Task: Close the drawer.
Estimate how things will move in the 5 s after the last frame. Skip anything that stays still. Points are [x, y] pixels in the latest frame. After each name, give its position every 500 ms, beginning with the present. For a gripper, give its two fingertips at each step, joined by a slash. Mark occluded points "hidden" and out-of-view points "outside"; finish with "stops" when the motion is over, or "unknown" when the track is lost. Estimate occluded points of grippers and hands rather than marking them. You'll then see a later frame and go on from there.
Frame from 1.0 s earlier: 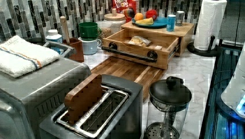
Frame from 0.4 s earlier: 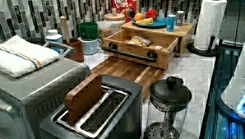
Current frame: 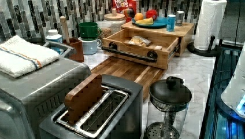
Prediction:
wooden drawer with black handle: [142, 46] [142, 46] [142, 46] [142, 46] [142, 46] [142, 46] [142, 46] [143, 46] [145, 44] [149, 41] [154, 38]
black robot gripper: outside [101, 14]/[117, 10] [100, 19]/[107, 18] [100, 32]/[102, 32] [107, 46]/[109, 46] [115, 57]/[117, 57] [116, 64]/[118, 64] [121, 60]/[123, 59] [125, 56]/[127, 56] [128, 53]/[130, 53] [133, 48]/[135, 47]

